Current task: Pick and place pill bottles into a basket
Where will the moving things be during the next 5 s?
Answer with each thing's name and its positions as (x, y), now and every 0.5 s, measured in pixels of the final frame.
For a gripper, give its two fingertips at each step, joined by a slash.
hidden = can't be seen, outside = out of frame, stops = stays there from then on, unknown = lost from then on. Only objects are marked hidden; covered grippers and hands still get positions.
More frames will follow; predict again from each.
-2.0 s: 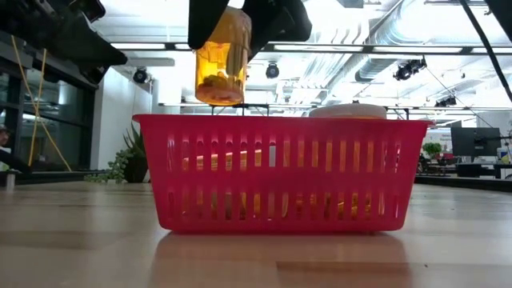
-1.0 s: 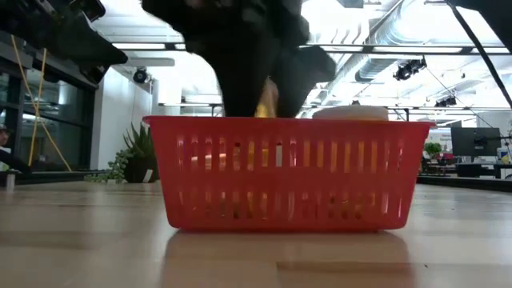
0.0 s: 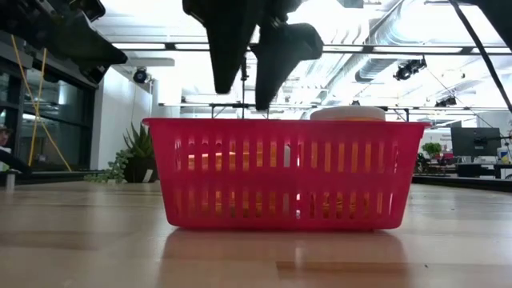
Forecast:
robot's right gripper: (227, 97)/(260, 111) (208, 80)/(236, 92) (183, 80)/(210, 98) (199, 111)/(226, 123) (203, 133)/(231, 145) (196, 132)/(224, 143) (193, 135)/(225, 147) (187, 152)/(220, 163) (187, 153)/(219, 163) (191, 155)/(216, 163) (192, 163)/(211, 170)

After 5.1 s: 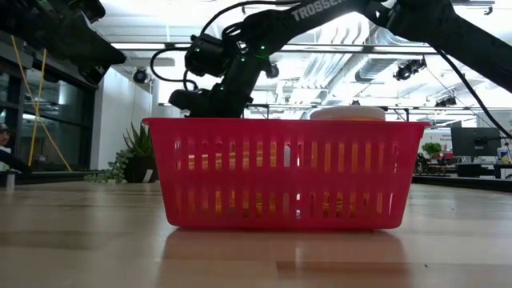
small amber pill bottle: hidden hidden hidden hidden hidden hidden hidden hidden hidden (148, 172) (128, 175)
robot's left gripper: (124, 65)/(121, 60) (124, 64)/(121, 60) (124, 65)/(121, 60) (124, 65)/(121, 60) (124, 65)/(121, 60) (124, 65)/(121, 60) (123, 66)/(120, 61) (124, 66)/(120, 61) (124, 66)/(120, 61) (125, 63)/(122, 58) (130, 55)/(126, 50)
robot's right gripper: (190, 162)/(208, 169) (182, 157)/(198, 165) (181, 158)/(199, 167) (186, 162)/(214, 173) (173, 153)/(200, 168) (164, 145)/(191, 161) (166, 147)/(191, 162) (169, 150)/(190, 161) (170, 150)/(186, 159) (170, 127)/(185, 137) (167, 116)/(176, 122)

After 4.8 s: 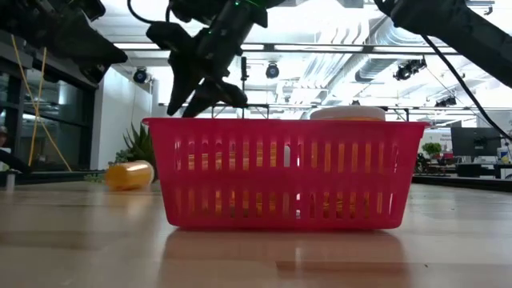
small amber pill bottle: (130, 175) (126, 175) (146, 176) stops
robot's left gripper: (126, 63)/(123, 59) (133, 50)/(130, 45) (145, 33)/(143, 27) (142, 57)/(141, 53) (142, 57)/(141, 53) (142, 57)/(141, 53) (146, 81)/(146, 77) (140, 117)/(139, 114) (138, 118)/(140, 114) (133, 129)/(150, 108) (128, 157)/(151, 133)
robot's right gripper: (172, 115)/(183, 121) (130, 107)/(145, 119) (145, 129)/(175, 146) (173, 111)/(195, 129) (201, 113)/(214, 119) (238, 130)/(253, 133) (236, 128)/(252, 132) (217, 103)/(233, 112) (213, 101)/(229, 111) (209, 99)/(225, 110) (208, 98)/(223, 109)

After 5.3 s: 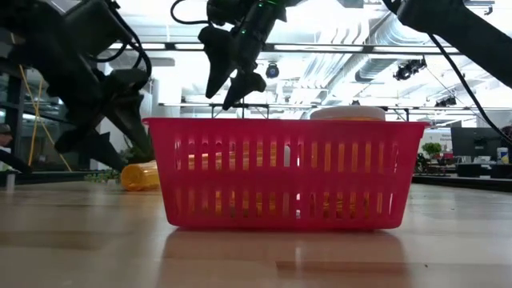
small amber pill bottle: (145, 176) (145, 176) (145, 176) (148, 176) (162, 170) (184, 155) (207, 116) (224, 72) (225, 40) (224, 34) (224, 43)
robot's left gripper: (123, 167)/(148, 146) (126, 173)/(153, 158) (128, 178)/(156, 160) (128, 189)/(156, 172) (136, 188)/(152, 177) (171, 161)/(181, 145) (196, 132)/(202, 114) (219, 95)/(222, 72) (225, 57)/(223, 28) (221, 57)/(218, 25) (223, 65)/(220, 35)
robot's right gripper: (208, 98)/(223, 109) (208, 97)/(222, 108) (207, 97)/(222, 108) (207, 96)/(221, 108) (207, 96)/(221, 108) (213, 98)/(227, 110) (220, 81)/(229, 103) (204, 29)/(207, 60) outside/(192, 33) (212, 31)/(217, 59) (239, 31)/(243, 63)

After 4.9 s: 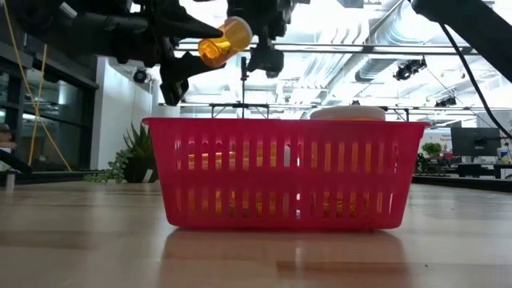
small amber pill bottle: (225, 42) (224, 44) (224, 46) (225, 47) (226, 45) (226, 44) (226, 44) (223, 39) (220, 33) (216, 27) (232, 57)
robot's left gripper: (223, 64)/(220, 35) (222, 68)/(219, 39) (222, 69)/(221, 41) (223, 68)/(221, 40) (223, 67)/(221, 39) (224, 65)/(221, 36) (223, 66)/(221, 36) (224, 61)/(221, 26) (220, 46)/(215, 1) (215, 38)/outside (207, 37)/outside
robot's right gripper: (243, 40)/(247, 69) (237, 17)/(238, 53) (237, 21)/(240, 62) (233, 29)/(237, 71) (222, 23)/(225, 65) (222, 26)/(224, 59) (222, 30)/(224, 57) (224, 31)/(225, 56) (223, 29)/(223, 54) (223, 28)/(222, 53) (233, 45)/(234, 68)

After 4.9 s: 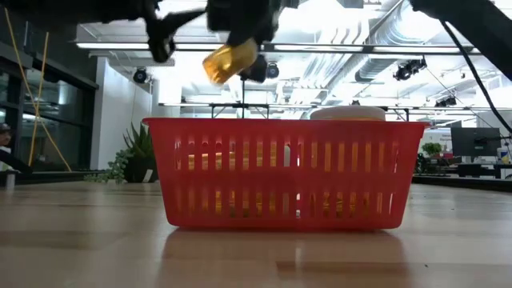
small amber pill bottle: (247, 169) (247, 169) (247, 169) (247, 169) (257, 169) (269, 168) (282, 168) (268, 168) (252, 168) (246, 168) (246, 168)
small amber pill bottle: (230, 60) (237, 46) (244, 37) (235, 47) (236, 70) (244, 97) (251, 123) (231, 141) (210, 159) (202, 166) (202, 166)
red plastic basket: (285, 174) (285, 174) (285, 174) (285, 174) (290, 174) (297, 174) (304, 174) (283, 173) (260, 173) (251, 173) (251, 173)
large white-capped pill bottle: (346, 165) (346, 165) (346, 165) (346, 165) (349, 165) (355, 165) (360, 165) (339, 165) (316, 165) (307, 165) (307, 165)
robot's left gripper: (209, 19)/outside (185, 100)/(198, 81) (175, 123)/(188, 103) (176, 123)/(187, 101) (177, 121)/(187, 97) (177, 121)/(186, 96) (178, 120)/(187, 95) (177, 121)/(186, 96) (177, 120)/(185, 93) (176, 120)/(185, 94) (175, 117)/(183, 87)
robot's right gripper: (231, 42)/(231, 65) (236, 30)/(235, 56) (244, 24)/(245, 53) (234, 22)/(240, 57) (200, 49)/(214, 85) (208, 65)/(223, 97) (236, 118)/(249, 141) (240, 126)/(255, 147) (218, 96)/(239, 130) (210, 61)/(229, 101) (224, 84)/(239, 104)

